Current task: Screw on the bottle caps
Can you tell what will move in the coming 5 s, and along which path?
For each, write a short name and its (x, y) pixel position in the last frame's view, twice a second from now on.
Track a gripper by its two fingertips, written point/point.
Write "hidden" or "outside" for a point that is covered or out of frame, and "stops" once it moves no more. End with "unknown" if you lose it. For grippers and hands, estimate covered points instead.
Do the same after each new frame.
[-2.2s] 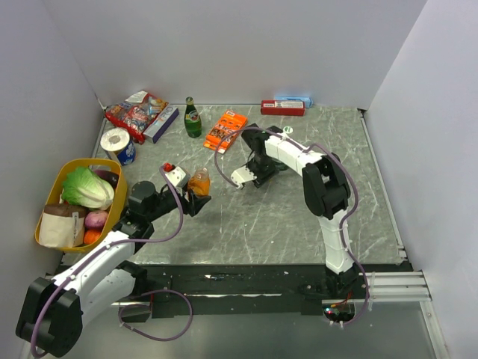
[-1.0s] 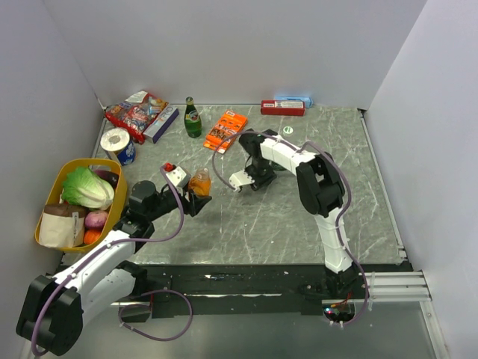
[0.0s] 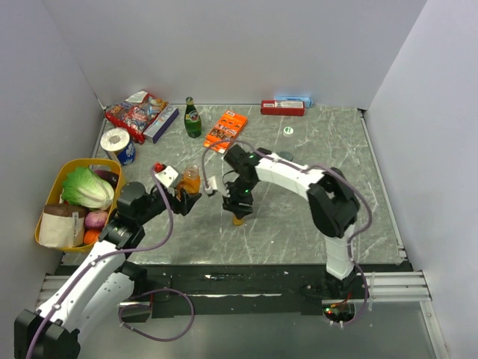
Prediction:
orange juice bottle: (190, 181) (189, 183) (188, 182) (188, 182) (190, 185) (205, 199) (212, 200) stops
orange bottle cap: (238, 220) (238, 220) hidden (238, 220) hidden (244, 175) (233, 186) (223, 192) stops
robot's left gripper: (187, 181)/(200, 193) (187, 184)/(200, 196) (186, 184)/(199, 195) (186, 184)/(199, 195) (186, 183)/(199, 195) (207, 203)/(213, 219) (216, 194)/(221, 213) stops
robot's right gripper: (238, 219)/(235, 206) (235, 220)/(231, 206) (242, 231)/(235, 217) (240, 228)/(234, 217) (243, 219)/(240, 210) (246, 176)/(243, 163) (237, 191)/(233, 179) (228, 196)/(222, 184) stops

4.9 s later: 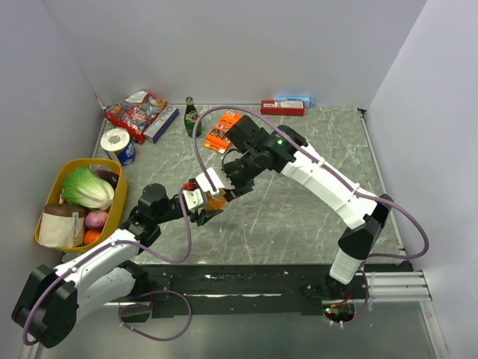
orange juice bottle: (214, 200) (215, 200) (213, 199) (209, 194) (206, 190) (210, 190) (214, 196) stops
orange bottle cap: (222, 193) (221, 192) (221, 192) hidden hidden (214, 181) (220, 187) hidden hidden hidden hidden
robot's left gripper: (217, 191)/(223, 210) (217, 191)/(223, 210) (216, 190)/(224, 208) (207, 184)/(218, 199) (204, 182)/(217, 195) (210, 187)/(220, 202) (216, 189)/(222, 208) (218, 187)/(224, 206) (218, 186)/(224, 205) stops
robot's right gripper: (228, 196)/(221, 185) (226, 197)/(219, 186) (225, 196)/(218, 185) (211, 185)/(208, 175) (209, 184)/(214, 169) (249, 181)/(249, 157) (235, 192)/(221, 171) (225, 189)/(209, 172) (224, 187)/(209, 172) (230, 192)/(214, 177) (228, 190)/(216, 179)

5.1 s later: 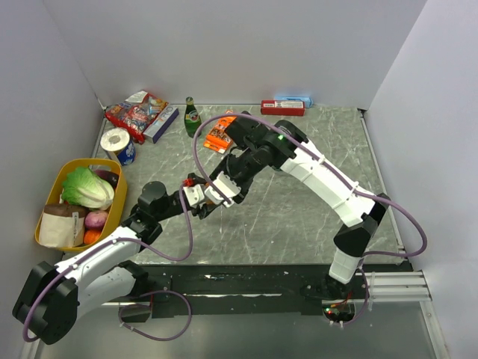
orange juice bottle: (213, 195) (214, 188) (215, 178) (216, 179) (216, 184) (216, 189) (217, 191) (218, 188) (219, 179) (215, 181) (215, 182)
robot's left gripper: (217, 183)/(224, 201) (209, 174)/(220, 189) (207, 174)/(220, 186) (213, 177)/(223, 192) (220, 183)/(225, 202) (219, 182)/(224, 201) (219, 181)/(223, 201) (215, 178)/(222, 196) (213, 172)/(224, 188) (213, 177)/(224, 194) (215, 178)/(225, 194)
robot's right gripper: (228, 190)/(216, 179) (219, 177)/(213, 167) (215, 169)/(219, 163) (247, 176)/(248, 155) (240, 195)/(228, 173) (237, 197)/(224, 179) (234, 193)/(223, 180) (223, 185)/(218, 175) (216, 165)/(218, 160) (228, 169)/(229, 146) (216, 177)/(216, 155)

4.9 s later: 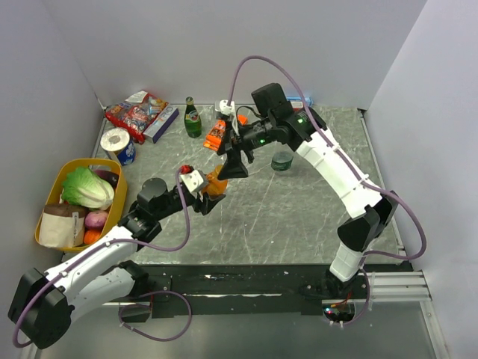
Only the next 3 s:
orange juice bottle: (215, 182) (215, 178) (217, 174) (229, 180) (227, 176) (228, 181) (228, 181)
orange bottle cap: (220, 171) (220, 165) (220, 162) hidden hidden (227, 171) (227, 171)
robot's left gripper: (215, 178)/(225, 195) (216, 173)/(226, 189) (206, 175)/(223, 194) (180, 176)/(202, 186) (179, 171)/(201, 182) stops
robot's right gripper: (218, 176)/(218, 154) (213, 174)/(214, 160) (215, 168)/(216, 158) (225, 180)/(228, 171) (221, 173)/(224, 164) (221, 180)/(225, 167) (220, 174)/(230, 154)

